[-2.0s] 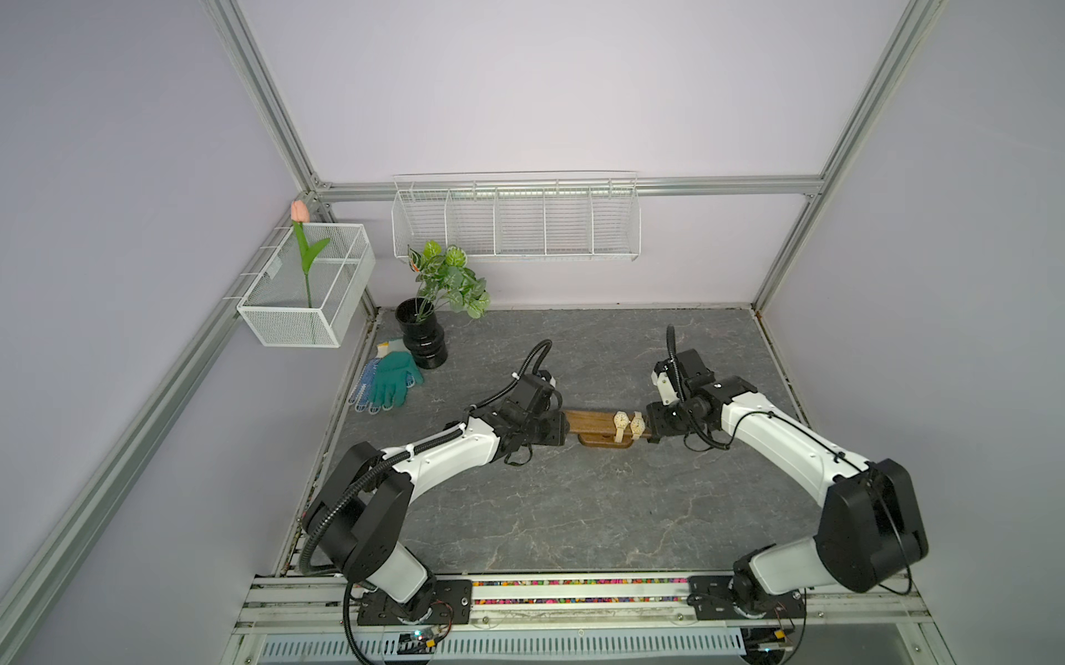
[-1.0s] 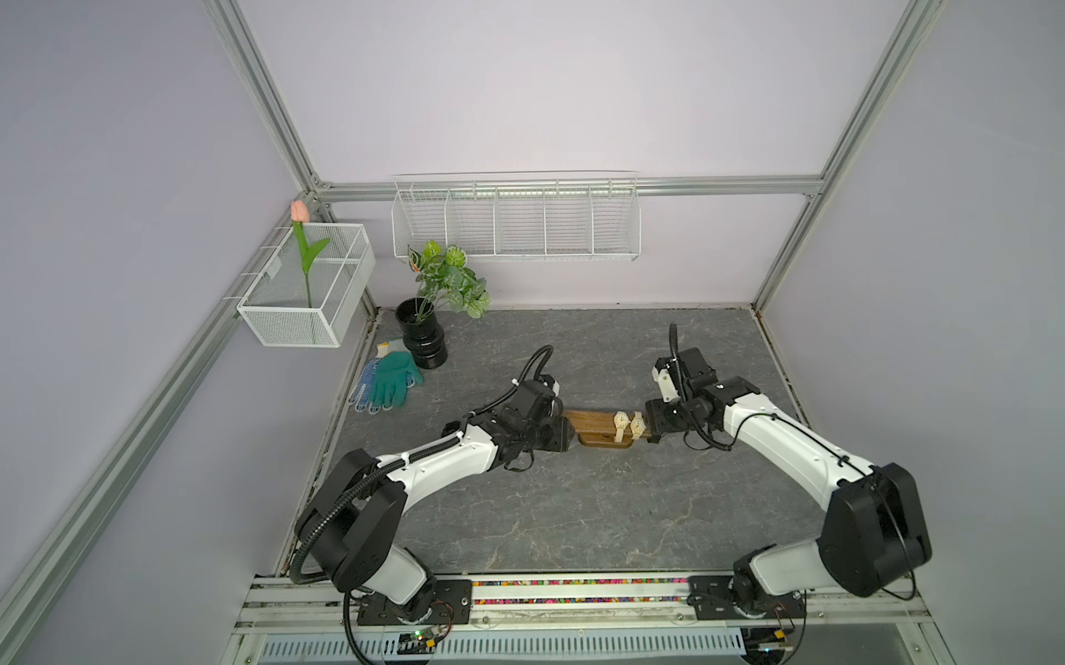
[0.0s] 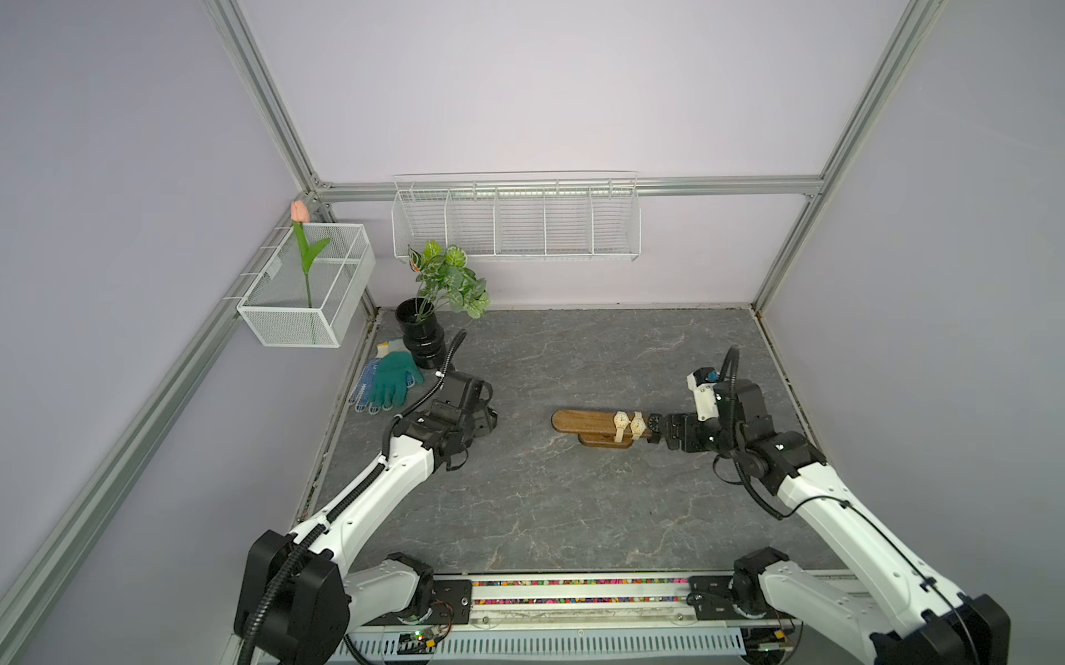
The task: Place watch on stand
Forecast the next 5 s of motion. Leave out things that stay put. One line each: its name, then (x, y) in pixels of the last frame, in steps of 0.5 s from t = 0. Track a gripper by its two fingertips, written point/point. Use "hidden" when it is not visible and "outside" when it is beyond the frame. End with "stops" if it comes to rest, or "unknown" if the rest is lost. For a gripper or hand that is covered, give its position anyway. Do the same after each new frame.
robot's left gripper: (455, 422)/(482, 414) (425, 437)/(452, 425) (437, 444)/(458, 435) (444, 446)/(452, 442) (429, 444)/(436, 440) (480, 402)/(488, 401) (560, 397)/(569, 400) (580, 404)/(589, 407) (589, 407)/(597, 411) (567, 413)/(602, 432) (573, 412)/(607, 431)
robot's right gripper: (660, 424)/(695, 421) (655, 426)/(689, 424) (650, 427)/(683, 424) (641, 432)/(673, 428) (634, 433)/(666, 428) (623, 430)/(652, 425) (606, 426)/(628, 420) (603, 421)/(619, 418) (609, 421)/(611, 421) (624, 414)/(627, 414) (618, 418)/(621, 418)

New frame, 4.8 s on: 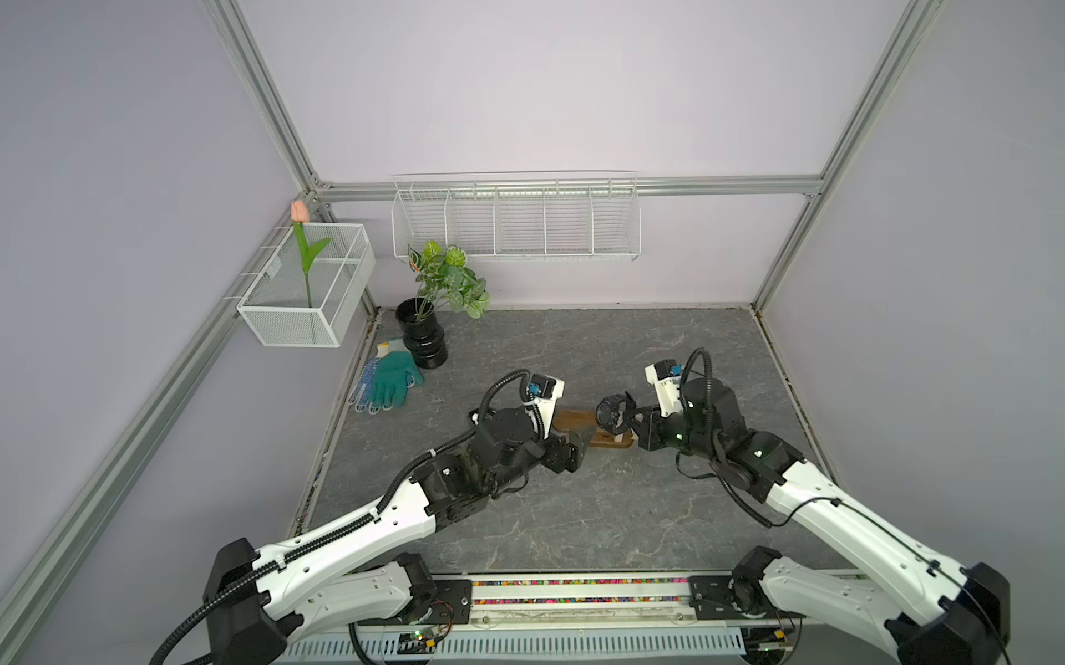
chunky black watch: (614, 414) (604, 416) (600, 416) (592, 417) hidden hidden hidden hidden hidden hidden hidden
robot's left gripper: (558, 411)/(594, 428) (583, 419)/(614, 437) (589, 423)/(608, 434) (573, 418)/(593, 428) (527, 404)/(549, 408) (531, 419)/(553, 423) (543, 422)/(563, 426) (551, 421)/(572, 426) (561, 420)/(582, 426) (566, 419)/(587, 425) (576, 420)/(597, 425)
robot's right gripper: (624, 415)/(626, 415) (612, 420)/(614, 419) (607, 422)/(610, 420) (622, 423)/(647, 415) (672, 425)/(706, 431) (663, 431)/(694, 439) (648, 430)/(676, 437) (647, 425)/(677, 430) (648, 428)/(678, 433) (640, 428)/(672, 433) (638, 429)/(671, 433)

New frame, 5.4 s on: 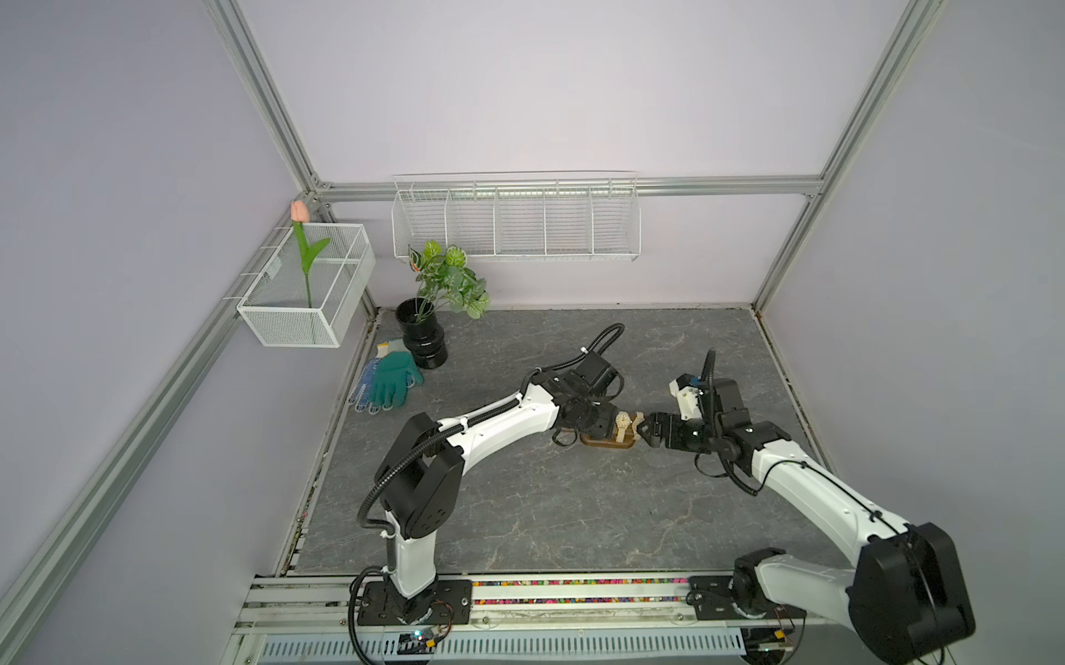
slim black watch: hidden hidden hidden hidden (483, 417) (483, 417) (483, 417) (483, 418) (489, 415) (544, 399) (604, 406)
robot's left gripper: (586, 420)/(612, 427) (589, 420)/(613, 426) (521, 394)/(556, 395) (415, 420)/(455, 402) (393, 443)/(433, 420) (381, 454)/(419, 429) (381, 456)/(420, 429) (381, 456)/(422, 429) (383, 456)/(422, 428) (439, 427)/(472, 413) (542, 417)/(572, 418)
robot's right gripper: (638, 429)/(671, 433) (638, 429)/(671, 433) (661, 416)/(694, 418) (607, 404)/(641, 395) (513, 402)/(544, 384) (481, 406)/(502, 390) (484, 413)/(497, 403) (493, 416)/(496, 413) (496, 413)/(498, 412) (550, 393)/(552, 393) (631, 395)/(634, 395)

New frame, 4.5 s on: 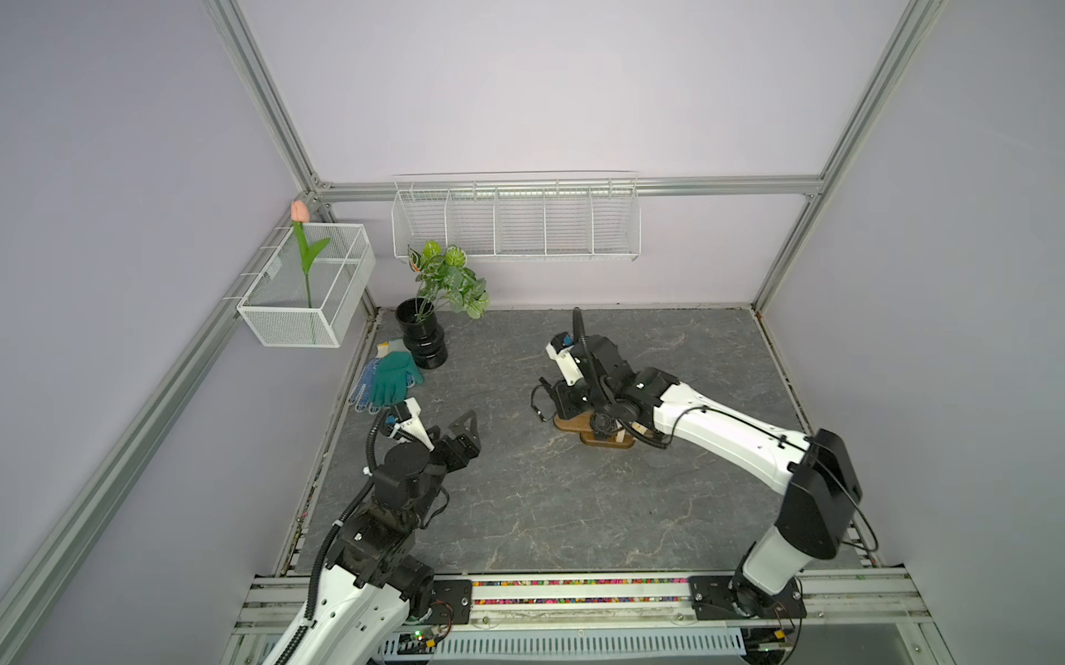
slim black watch: (544, 399) (604, 406) (641, 410) (637, 408) (633, 408) (632, 409) (629, 409) (627, 409) (624, 413) (590, 407) hidden
robot's left gripper: (439, 427)/(472, 413) (542, 417)/(572, 418) (606, 417)/(633, 429) (620, 424)/(643, 434) (620, 423)/(639, 431) (615, 420)/(637, 427) (615, 421)/(636, 428) (619, 425)/(635, 432) (617, 426)/(631, 432) (579, 415)/(595, 420) (529, 391)/(546, 394)
robot's right gripper: (550, 393)/(552, 393) (631, 395)/(634, 395) (648, 408)/(650, 407) (643, 407)/(645, 407) (639, 407)/(640, 407) (637, 409)/(639, 409) (632, 409)/(635, 409) (632, 408)/(634, 408) (630, 409)/(634, 408) (632, 413)/(652, 410) (672, 420)/(701, 428)

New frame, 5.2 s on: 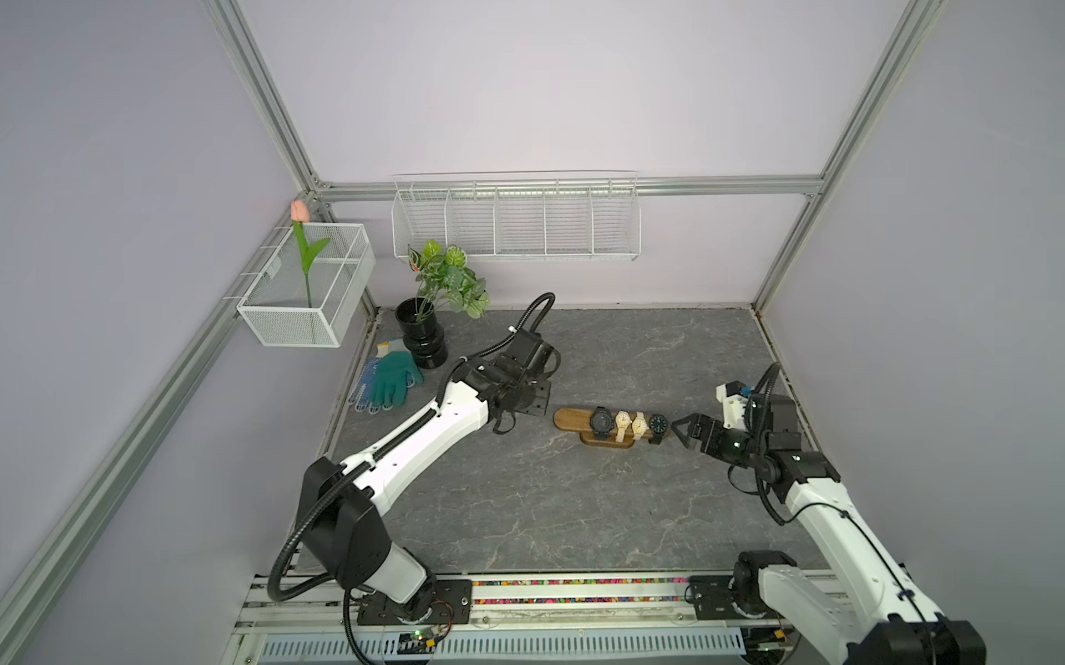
slim black watch: hidden (541, 411) (552, 412) (564, 416) (577, 417) stops
robot's left gripper: (523, 394)/(541, 398) (527, 406)/(543, 411) (538, 410)/(554, 414) (548, 417)/(563, 422) (561, 416)/(577, 421) (566, 419)/(582, 425) (567, 420)/(590, 427) (566, 421)/(585, 427) (514, 392)/(548, 397) (418, 388)/(464, 377) (402, 401)/(444, 393)
robot's right gripper: (673, 426)/(702, 437) (662, 426)/(691, 438) (652, 424)/(679, 434) (645, 429)/(671, 437) (641, 431)/(668, 438) (641, 430)/(667, 437) (648, 424)/(677, 430) (650, 426)/(680, 433) (678, 410)/(711, 414) (717, 378)/(756, 389) (707, 410)/(744, 420)

